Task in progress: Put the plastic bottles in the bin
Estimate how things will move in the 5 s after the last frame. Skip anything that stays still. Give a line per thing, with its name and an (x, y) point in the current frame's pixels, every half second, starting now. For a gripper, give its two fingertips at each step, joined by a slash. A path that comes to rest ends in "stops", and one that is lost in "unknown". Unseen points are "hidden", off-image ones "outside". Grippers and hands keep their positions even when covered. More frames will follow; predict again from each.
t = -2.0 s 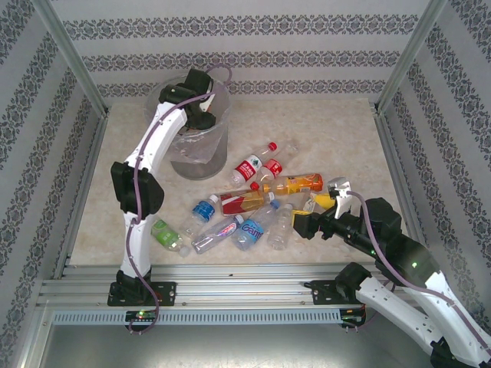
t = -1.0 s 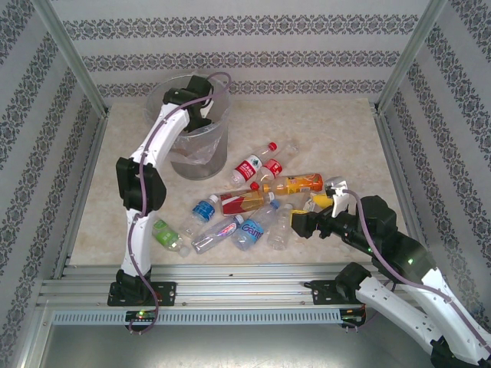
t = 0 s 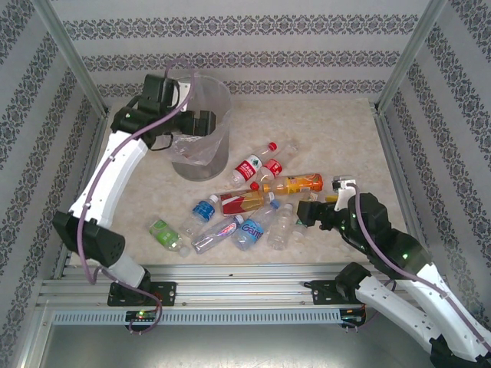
small clear bottle with green and white label: hidden hidden (361, 227) (361, 227) (358, 226) (342, 211) (324, 193) (281, 180) (264, 176) (262, 174) (260, 166)
robot's left gripper: (183, 117)/(211, 121) (225, 135)/(246, 148) (255, 168)/(271, 186) (257, 170)/(273, 188) (257, 170)/(273, 188) (256, 172)/(273, 189) (259, 174)/(275, 189) (256, 166)/(273, 175) (253, 165)/(270, 168) (255, 166)/(266, 167) (254, 157)/(265, 159)
robot's right gripper: (300, 201)/(325, 199) (303, 203)/(325, 207) (333, 211)/(357, 225) (347, 217)/(369, 235) (346, 216)/(363, 231) (346, 214)/(358, 225) (333, 192)/(344, 200) (278, 183)/(289, 183) (261, 184)/(273, 180) (257, 186)/(272, 181) (270, 192)/(292, 181)

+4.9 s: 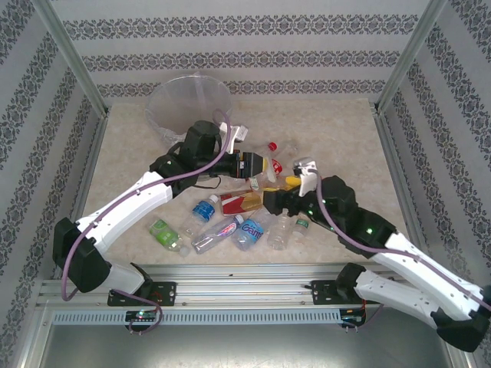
small clear bottle with green and white label: (262, 172) (252, 143) (220, 103) (196, 100) (201, 112) hidden hidden hidden hidden hidden hidden
robot's left gripper: (255, 162)/(265, 164) (240, 119)/(255, 124) (213, 80)/(231, 88) (189, 81)/(205, 88) (196, 102)/(210, 109) (201, 114)/(217, 122) (197, 117)/(219, 127) (187, 101)/(215, 109) (185, 103)/(214, 107) (223, 135)/(246, 149) (248, 168)/(264, 187)
robot's right gripper: (263, 190)/(285, 180) (289, 201)/(312, 189) (300, 204)/(325, 193) (305, 203)/(330, 193) (309, 203)/(335, 194) (309, 204)/(335, 195) (310, 203)/(336, 195) (309, 204)/(335, 196) (310, 201)/(337, 196) (308, 201)/(332, 203) (301, 220)/(319, 225)

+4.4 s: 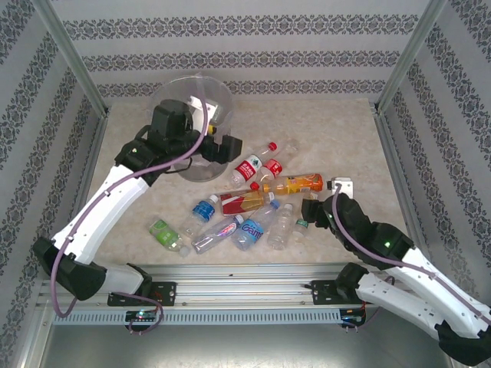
clear bottle with beige label and green neck band: (305, 215) (306, 215) (306, 215) (307, 215) (306, 212) (307, 210) (308, 210) (308, 209) (306, 197) (288, 184) (276, 181)
robot's left gripper: (216, 130)/(241, 142) (246, 167)/(263, 185) (248, 165)/(263, 185) (250, 171)/(264, 193) (251, 172)/(266, 194) (252, 174)/(267, 195) (253, 172)/(267, 194) (253, 172)/(268, 194) (256, 174)/(272, 190) (261, 174)/(278, 179) (263, 176)/(278, 175)
robot's right gripper: (308, 200)/(333, 201) (303, 216)/(322, 221) (298, 222)/(314, 230) (298, 227)/(313, 236) (304, 224)/(318, 233) (301, 228)/(316, 235) (299, 225)/(314, 229) (300, 229)/(311, 231) (301, 219)/(311, 221) (282, 205)/(290, 206) (270, 206)/(278, 204)

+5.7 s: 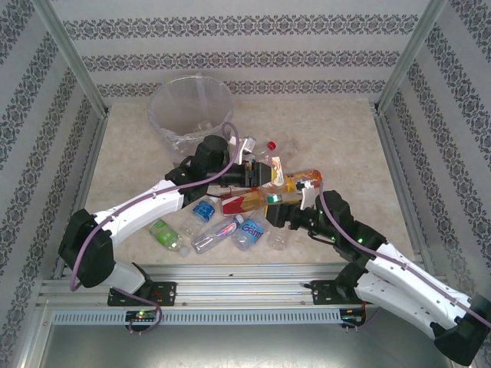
clear bottle with beige label and green neck band: (272, 182) (268, 161) (242, 121) (209, 106) (197, 108) (193, 117) (189, 126) (192, 134) hidden hidden hidden
robot's left gripper: (267, 175)/(275, 174) (264, 154)/(274, 156) (234, 112)/(250, 115) (193, 91)/(209, 90) (186, 102)/(202, 102) (189, 118)/(205, 119) (186, 129)/(206, 129) (186, 122)/(210, 120) (188, 112)/(213, 112) (232, 143)/(246, 156) (254, 160)/(266, 178)
robot's right gripper: (265, 208)/(280, 205) (282, 209)/(299, 199) (300, 198)/(321, 178) (297, 195)/(321, 173) (294, 200)/(318, 179) (294, 202)/(318, 182) (293, 204)/(316, 186) (291, 205)/(315, 190) (290, 205)/(315, 201) (288, 215)/(312, 224) (282, 219)/(303, 230)

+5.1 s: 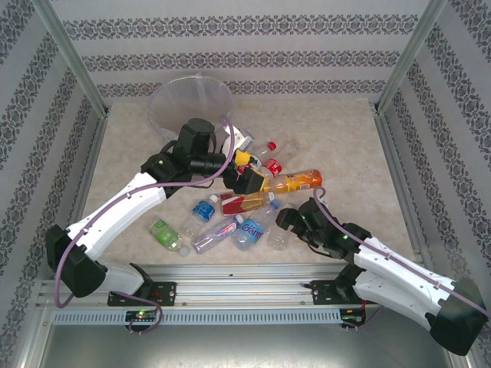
unlabelled clear bottle with white cap: (282, 226) (282, 226) (282, 226) (286, 214) (286, 198) (277, 181) (273, 181) (270, 182) (270, 182) (258, 155) (224, 116)
robot's left gripper: (254, 161)/(267, 180) (251, 164)/(266, 182) (250, 164)/(266, 183) (251, 165)/(266, 183) (249, 167)/(267, 179) (251, 169)/(269, 177) (264, 168)/(277, 170) (269, 171)/(277, 173) (270, 171)/(276, 173) (260, 146)/(266, 147) (216, 102)/(227, 102)
robot's right gripper: (281, 218)/(301, 230) (280, 221)/(298, 233) (274, 225)/(289, 235) (279, 221)/(290, 228) (281, 205)/(292, 207) (270, 188)/(282, 186) (268, 190)/(278, 187) (264, 190)/(274, 187) (262, 191)/(275, 187) (267, 190)/(283, 181) (267, 167)/(287, 153)

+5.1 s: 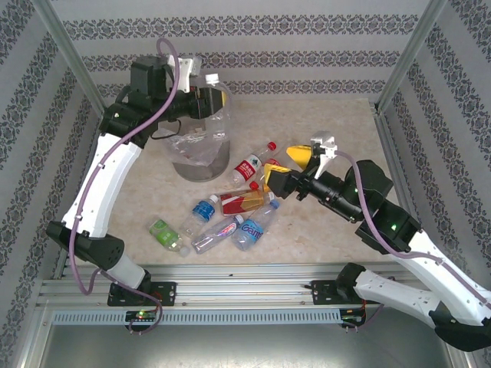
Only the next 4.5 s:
unlabelled clear bottle with white cap: (216, 108) (201, 106) (188, 111) (183, 125) (181, 134) (183, 139) (183, 139) hidden (183, 139) (183, 139)
robot's left gripper: (210, 96)/(222, 97) (187, 89)/(202, 92) (182, 103)/(196, 106) (181, 128)/(194, 130) (174, 126)/(197, 127) (168, 114)/(196, 115) (168, 105)/(199, 105) (199, 140)/(218, 150) (212, 169)/(230, 185) (202, 193)/(224, 206)
robot's right gripper: (266, 166)/(286, 151) (264, 168)/(287, 151) (263, 169)/(285, 153) (266, 170)/(288, 153) (265, 172)/(287, 156) (264, 174)/(287, 158) (265, 179)/(287, 165) (267, 181)/(291, 172) (267, 191)/(290, 184) (274, 199)/(297, 190)

